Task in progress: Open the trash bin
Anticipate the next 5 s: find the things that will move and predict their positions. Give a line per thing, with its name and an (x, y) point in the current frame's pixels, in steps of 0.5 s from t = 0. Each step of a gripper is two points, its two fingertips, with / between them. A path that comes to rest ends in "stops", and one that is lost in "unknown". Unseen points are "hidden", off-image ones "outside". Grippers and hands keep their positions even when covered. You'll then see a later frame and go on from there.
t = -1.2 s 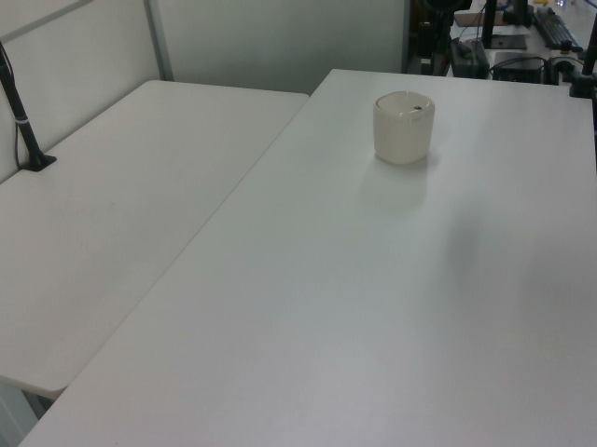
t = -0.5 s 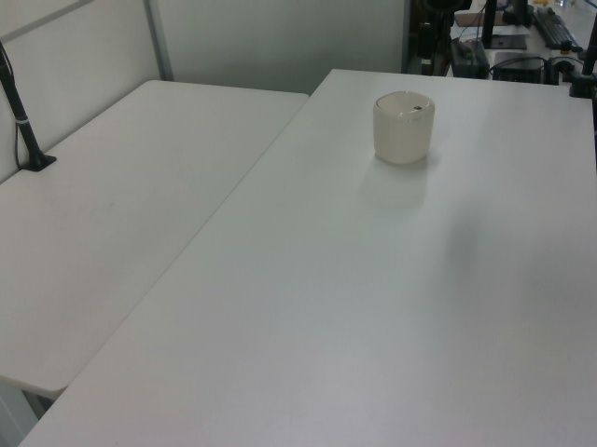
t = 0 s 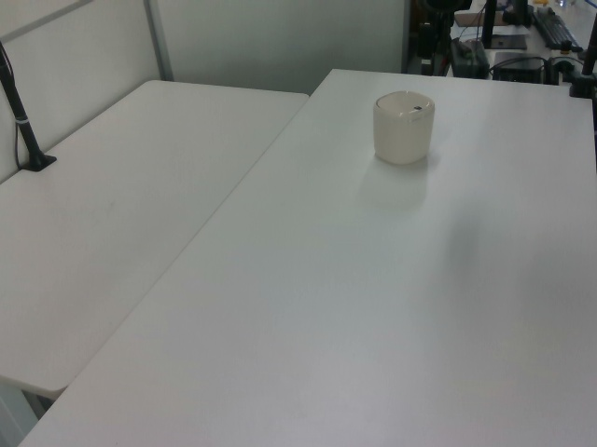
gripper: (440, 54)/(428, 74) (436, 68)/(432, 75) (435, 73)/(435, 74) (435, 71)/(435, 71) (428, 85)/(428, 85) (423, 96)/(423, 97) (418, 104)/(417, 104) (418, 106)/(417, 106) (412, 93)/(410, 94) (413, 88)/(411, 90) (415, 83)/(413, 85)

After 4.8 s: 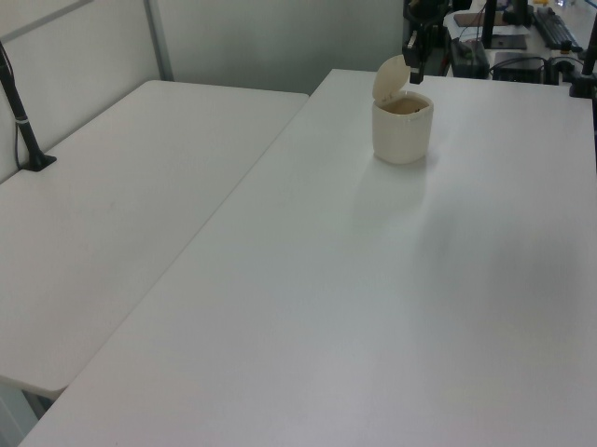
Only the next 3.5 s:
gripper: (416, 82)/(415, 84) (415, 83)/(413, 86) (419, 84)/(417, 87) (421, 82)/(416, 88) (422, 78)/(417, 84) (417, 76)/(413, 83) (417, 76)/(413, 83) (428, 68)/(417, 87)

